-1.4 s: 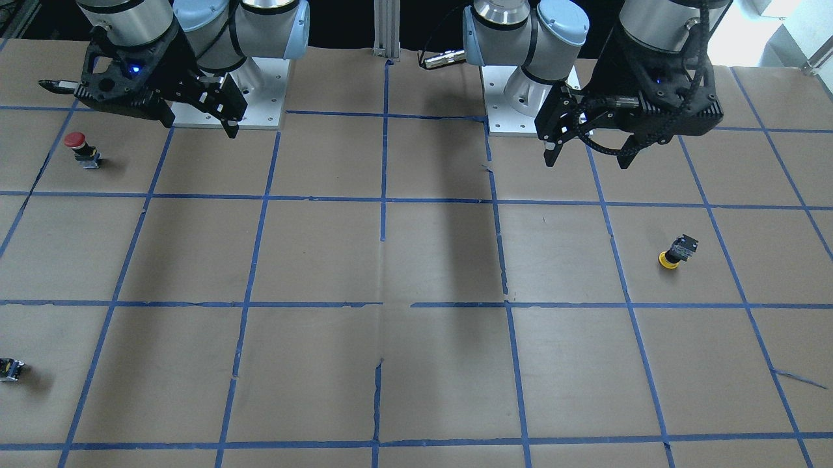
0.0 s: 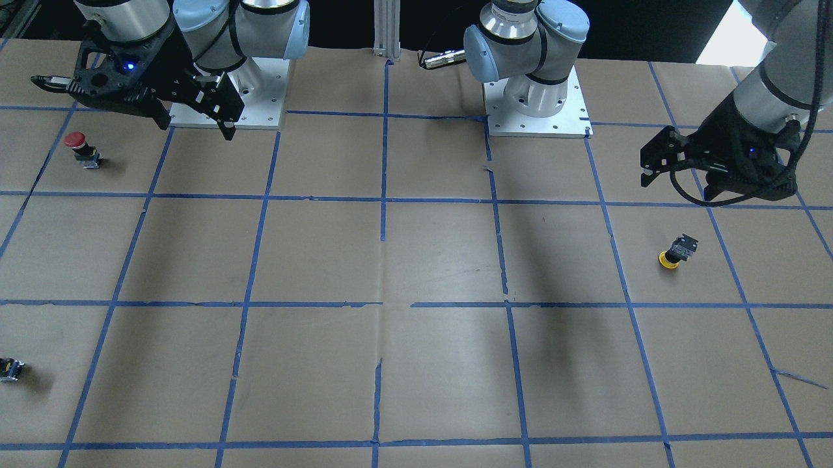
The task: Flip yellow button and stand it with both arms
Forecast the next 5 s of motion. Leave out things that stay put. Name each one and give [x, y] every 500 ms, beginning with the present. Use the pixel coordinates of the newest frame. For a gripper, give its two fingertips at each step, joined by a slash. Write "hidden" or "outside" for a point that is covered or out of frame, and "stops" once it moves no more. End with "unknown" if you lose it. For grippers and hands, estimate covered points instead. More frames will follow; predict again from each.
yellow push button: [677, 252] [677, 252] [677, 252] [677, 252] [677, 252] [677, 252] [677, 252] [677, 252] [676, 251] [649, 238] [552, 204]
robot's left gripper: [700, 195]/[643, 183] [723, 217]/[672, 206] [718, 235]/[673, 219] [714, 248]/[671, 231] [702, 251]/[662, 234] [702, 253]/[662, 236] [700, 256]/[661, 240] [697, 255]/[664, 243] [691, 254]/[672, 247] [668, 239]/[649, 231] [562, 210]/[546, 200]
robot's right gripper: [228, 135]/[170, 125] [227, 136]/[170, 126] [226, 136]/[169, 126] [227, 137]/[169, 127] [227, 137]/[170, 127] [227, 137]/[170, 127] [229, 136]/[171, 126] [223, 138]/[166, 127] [211, 144]/[156, 131] [209, 149]/[154, 135] [211, 164]/[163, 144]

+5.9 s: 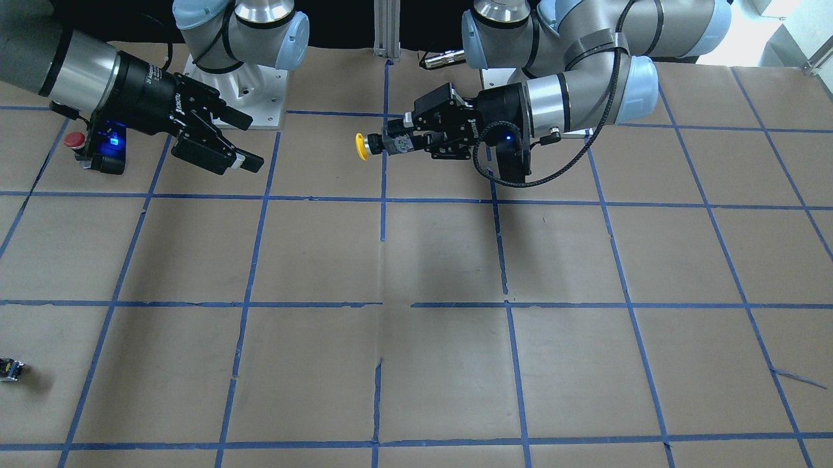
yellow push button: [383, 144] [362, 124] [343, 105] [340, 100] [338, 98] [337, 96] [335, 95] [333, 93] [306, 96] [233, 105] [159, 115]
robot's left gripper: [397, 146]/[389, 130] [361, 113]/[355, 97] [355, 108]/[351, 91] [351, 106]/[347, 88] [349, 104]/[345, 86] [348, 102]/[344, 84] [348, 101]/[343, 83] [354, 107]/[346, 76] [379, 126]/[363, 91] [458, 182]/[427, 164] [544, 198]/[493, 192]
robot's right gripper: [259, 163]/[249, 125] [281, 156]/[282, 113] [293, 133]/[294, 87] [308, 113]/[307, 67] [313, 112]/[310, 65] [315, 112]/[312, 66] [322, 102]/[320, 79] [322, 100]/[321, 79] [310, 101]/[307, 81] [241, 104]/[236, 88] [157, 109]/[142, 104]

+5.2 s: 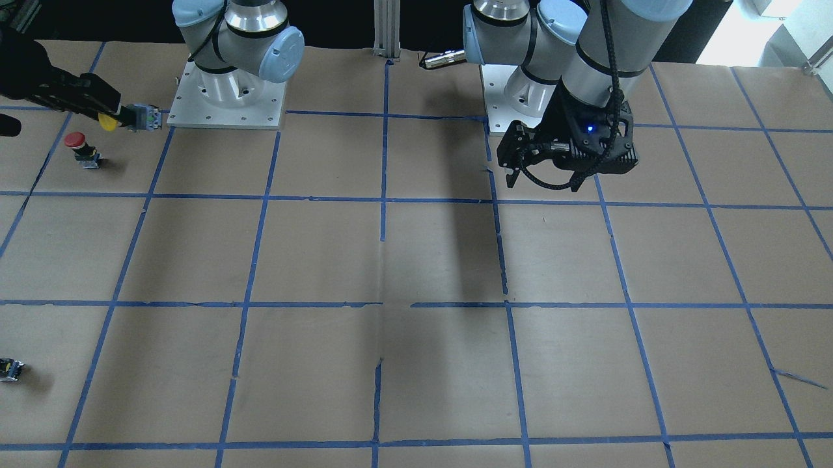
yellow push button: [130, 118] [86, 154] [45, 190] [38, 223] [38, 236] [41, 242] [43, 247] stops
robot's left gripper: [568, 188]/[511, 184] [594, 172]/[530, 167] [575, 182]/[512, 173] [578, 180]/[515, 171] [595, 161]/[534, 152] [600, 162]/[538, 155] [602, 163]/[540, 157] [603, 164]/[541, 159] [605, 163]/[542, 157] [613, 155]/[548, 151] [614, 162]/[550, 157]
robot's right gripper: [132, 117]/[112, 116] [86, 151]/[62, 160] [55, 182]/[32, 195] [43, 211]/[24, 228] [46, 229]/[31, 247] [45, 229]/[32, 246] [48, 233]/[35, 251] stops

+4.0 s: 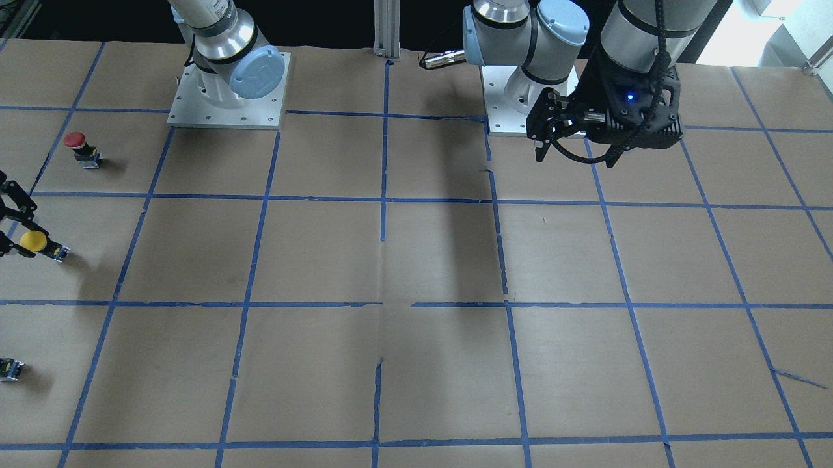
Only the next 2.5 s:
robot's right gripper: [50, 233]/[37, 251] [51, 233]/[39, 250] [52, 232]/[39, 251] [52, 224]/[30, 256] [26, 197]/outside [59, 182]/outside

